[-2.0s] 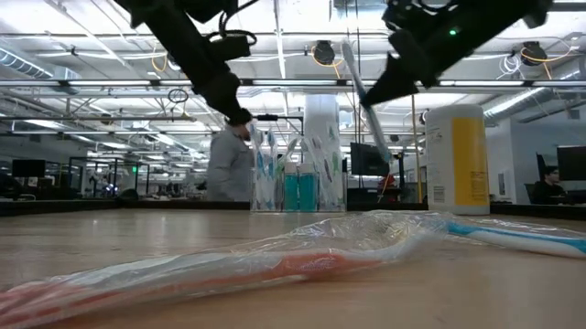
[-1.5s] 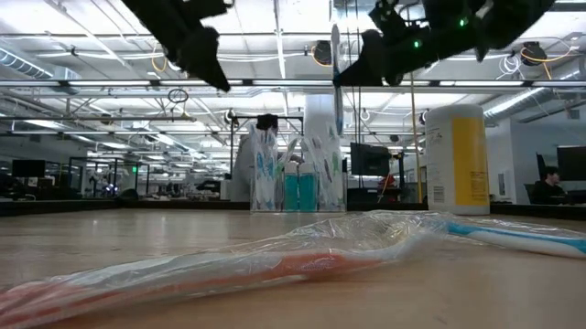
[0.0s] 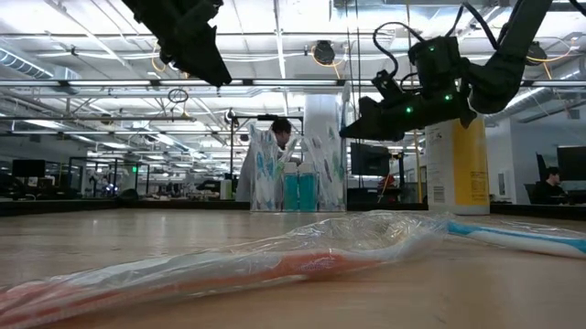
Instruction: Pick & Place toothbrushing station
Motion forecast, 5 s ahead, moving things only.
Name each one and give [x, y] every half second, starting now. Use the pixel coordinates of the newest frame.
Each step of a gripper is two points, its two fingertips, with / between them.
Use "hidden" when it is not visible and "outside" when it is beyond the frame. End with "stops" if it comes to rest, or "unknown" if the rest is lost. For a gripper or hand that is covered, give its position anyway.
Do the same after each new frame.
wrapped blue toothbrush: [342, 133] [340, 140] [336, 148] [328, 163] [324, 168] [321, 167] [320, 165] [320, 165] [320, 165] hidden [320, 165]
wrapped orange toothbrush: [225, 272] [225, 272] [225, 272] [225, 272] [225, 272] [225, 272] [225, 272] [225, 272] [225, 272] [223, 272] [214, 265]
robot's left gripper: [223, 85]/[231, 82] [223, 85]/[231, 82] [223, 85]/[231, 82] [223, 85]/[231, 82] [222, 86]/[231, 83] [230, 85]/[237, 74] [311, 38]/[310, 8] [361, 56]/[365, 17] [352, 90]/[378, 47] [327, 246]/[368, 238] [335, 254]/[362, 256]
robot's right gripper: [343, 132]/[344, 132] [345, 142]/[346, 142] [338, 147]/[339, 147] [334, 165]/[335, 165] [330, 158]/[335, 158] [331, 127]/[337, 130] [327, 120]/[332, 122] [327, 122]/[333, 125] [325, 125]/[328, 130] [359, 146]/[357, 151] [360, 143]/[357, 149]

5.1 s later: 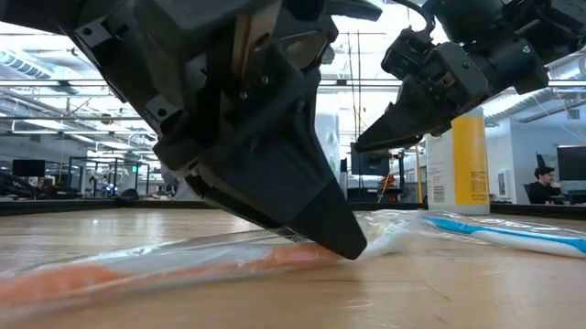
wrapped orange toothbrush: [212, 263] [220, 203] [226, 110] [248, 60] [295, 77] [287, 83] [265, 104] [270, 129] [274, 154] [272, 161] [265, 159]
robot's left gripper: [336, 255]/[356, 255] [327, 207]/[330, 206] [269, 8]/[269, 8] [259, 71]/[260, 71] [306, 61]/[306, 61] [297, 63]/[297, 63] [273, 82]/[273, 82] [277, 97]/[277, 97] [284, 129]/[285, 129] [283, 137]/[283, 137] [270, 137]/[270, 137]
robot's right gripper: [360, 143]/[357, 149] [361, 145]/[358, 150] [362, 147]/[359, 152] [364, 150]/[361, 155] [362, 153]/[359, 156] [362, 152]/[360, 156] [359, 146]/[355, 151] [349, 150]/[348, 153] stops

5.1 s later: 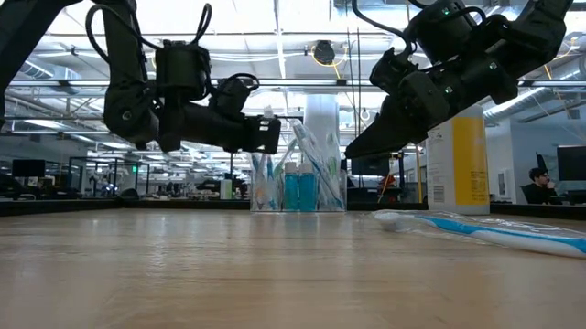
wrapped blue and white toothbrush: [490, 234] [490, 234] [490, 234] [490, 234] [490, 234] [490, 234] [490, 234] [489, 234] [484, 234] [478, 232] [471, 231]
robot's left gripper: [267, 137]/[269, 137] [259, 151]/[260, 151] [258, 151]/[264, 154] [245, 138]/[258, 143] [269, 85]/[275, 78] [253, 117]/[256, 109] [253, 113]/[254, 101] stops
robot's right gripper: [348, 152]/[348, 155] [348, 152]/[347, 155] [348, 151]/[347, 155] [344, 147]/[345, 151] [345, 146]/[346, 152] [352, 127]/[351, 136] [423, 186]/[427, 193] [429, 198]/[432, 207] [415, 203]/[416, 215] [406, 230]/[410, 243] [394, 226]/[393, 227]

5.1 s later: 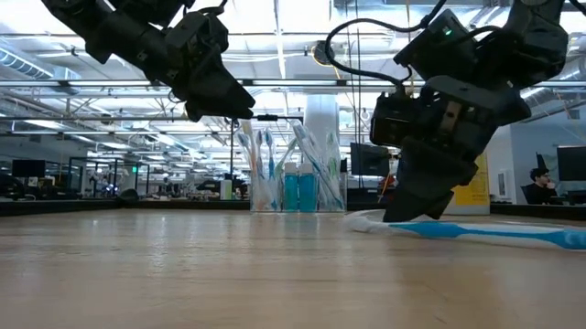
wrapped blue and white toothbrush: [471, 230] [350, 146] [343, 150] [336, 154] [331, 158] [331, 162] stops
robot's left gripper: [253, 114]/[254, 103] [249, 85]/[248, 72] [249, 88]/[248, 76] [249, 88]/[248, 77] [250, 87]/[248, 78] [251, 86]/[248, 78] [250, 86]/[248, 78] [229, 66]/[228, 58] [173, 52]/[170, 44] [148, 57]/[144, 50] [144, 82]/[139, 77]
robot's right gripper: [389, 225]/[389, 225] [329, 105]/[329, 105] [335, 55]/[335, 55] [332, 105]/[332, 105] [331, 146]/[331, 146] [337, 156]/[337, 156] [334, 155]/[339, 153] [356, 112]/[361, 111] [416, 57]/[412, 60] [461, 50]/[460, 50] [469, 73]/[469, 73]

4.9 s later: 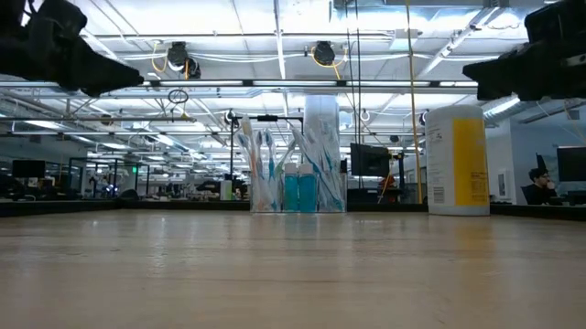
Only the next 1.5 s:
robot's left gripper: [144, 77]/[139, 71] [149, 96]/[146, 90] [147, 86]/[138, 80] [148, 84]/[138, 77]
robot's right gripper: [468, 69]/[468, 69] [469, 83]/[468, 83] stops

